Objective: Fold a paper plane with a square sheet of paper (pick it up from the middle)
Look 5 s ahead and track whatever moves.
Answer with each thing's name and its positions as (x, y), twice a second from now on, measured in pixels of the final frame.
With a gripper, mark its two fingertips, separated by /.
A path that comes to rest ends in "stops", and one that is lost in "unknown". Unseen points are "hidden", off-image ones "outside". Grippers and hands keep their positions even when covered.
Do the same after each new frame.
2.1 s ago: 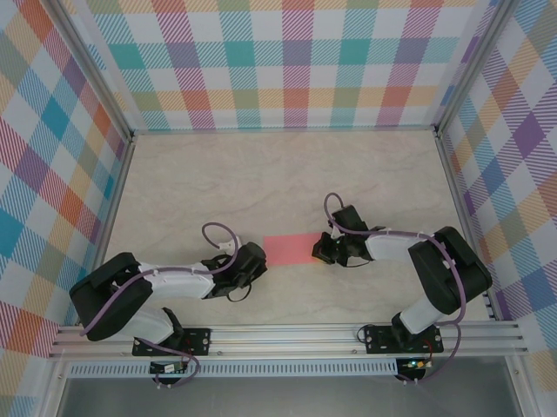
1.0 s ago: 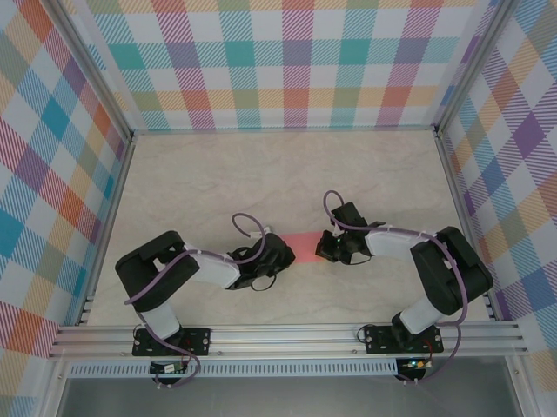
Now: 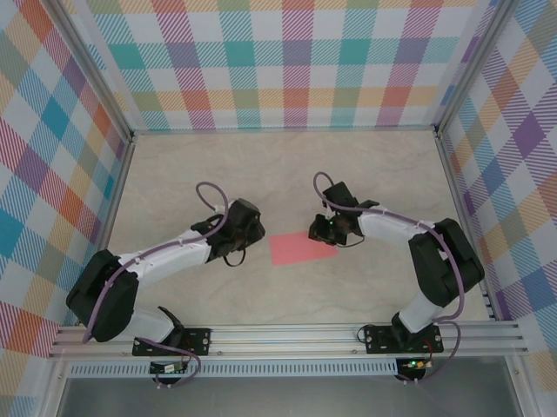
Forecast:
pink folded paper sheet: (302, 246) (301, 249) (304, 257) (308, 257) (299, 252) (294, 250) stops
robot's left gripper: (247, 236)/(257, 230) (210, 239)/(237, 225) (212, 243)/(239, 229) (220, 244)/(247, 230) (236, 255)/(258, 242) (256, 266)/(269, 259) (266, 269)/(276, 265) (264, 270)/(275, 265) (265, 270)/(273, 267) (267, 269)/(276, 266) (273, 267)/(282, 264)
robot's right gripper: (311, 238)/(316, 239) (273, 239)/(280, 240) (280, 270)/(287, 269) (316, 245)/(332, 249) (301, 232)/(314, 236) (292, 229)/(304, 231) (293, 236)/(303, 238) stops

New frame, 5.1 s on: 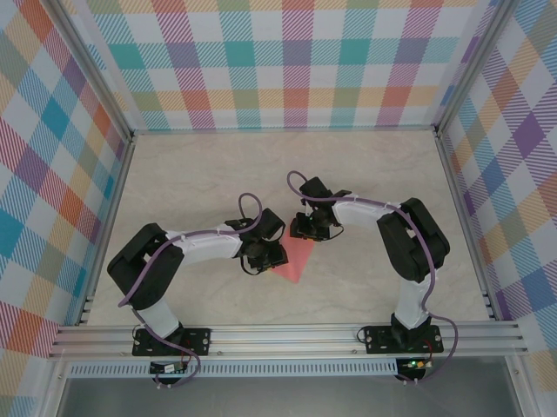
robot's left gripper: (274, 266)/(283, 263) (274, 259)/(282, 256) (225, 256)/(241, 245) (210, 260)/(230, 242) stops
robot's right gripper: (294, 236)/(304, 238) (293, 236)/(304, 238) (280, 247)/(301, 243) (268, 268)/(293, 259) (271, 268)/(294, 259) (274, 267)/(294, 260) (274, 266)/(295, 259) (274, 266)/(295, 259) (271, 267)/(295, 259) (273, 269)/(297, 260) (276, 268)/(297, 260)

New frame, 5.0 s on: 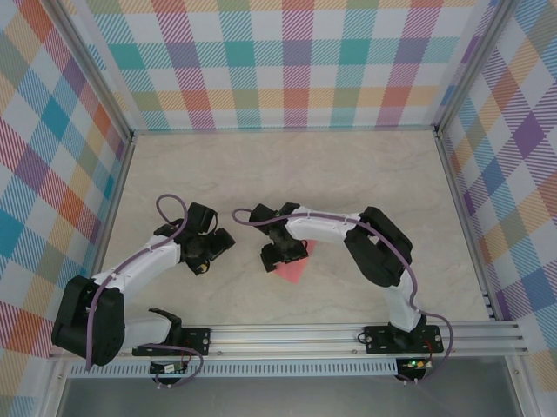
robot's left gripper: (207, 263)/(228, 245) (206, 263)/(228, 245) (223, 256)/(236, 245) (259, 257)/(263, 254) (274, 264)/(275, 264) (273, 265)/(273, 265) (274, 265)/(274, 265) (289, 255)/(292, 253) stops
robot's right gripper: (276, 268)/(297, 260) (278, 266)/(296, 260) (281, 263)/(295, 259) (283, 261)/(295, 259) (282, 259)/(295, 258) (287, 239)/(302, 240) (296, 245)/(306, 246) (296, 246)/(306, 248) (299, 243)/(309, 246) (300, 252)/(310, 256) (299, 260)/(304, 262)

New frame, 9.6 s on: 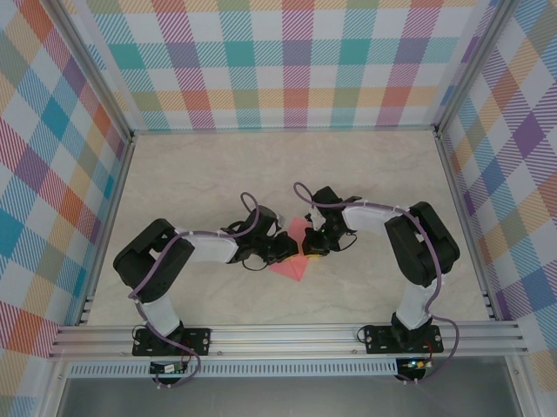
pink folded paper sheet: (295, 248) (295, 248) (295, 248) (295, 248) (295, 248) (295, 248) (295, 248) (294, 247) (291, 242) (288, 239) (288, 239)
robot's left gripper: (297, 254)/(299, 253) (294, 258)/(296, 257) (293, 259)/(295, 259) (293, 260)/(295, 259) (294, 259)/(295, 258) (295, 252)/(296, 251) (290, 252)/(291, 251) (285, 247)/(286, 247) (273, 236)/(274, 235) (285, 235)/(286, 235) (281, 240)/(282, 240)
robot's right gripper: (305, 255)/(307, 255) (305, 255)/(307, 256) (303, 254)/(309, 254) (307, 249)/(308, 249) (304, 257)/(305, 257) (305, 257)/(305, 257) (305, 257)/(305, 257) (303, 257)/(304, 257) (303, 256)/(303, 256) (297, 246)/(297, 246) (294, 243)/(295, 243)

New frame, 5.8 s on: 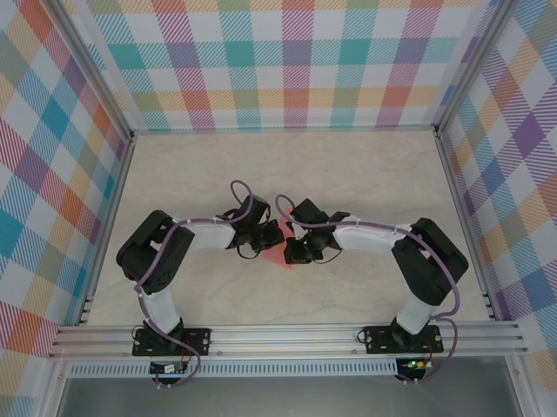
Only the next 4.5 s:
robot's right gripper: (287, 261)/(288, 261) (286, 262)/(286, 262) (288, 263)/(289, 263) (289, 264)/(290, 264) (295, 270)/(295, 270) (287, 259)/(287, 259) (289, 259)/(289, 259) (291, 260)/(291, 260) (297, 245)/(305, 246) (296, 243)/(304, 246)

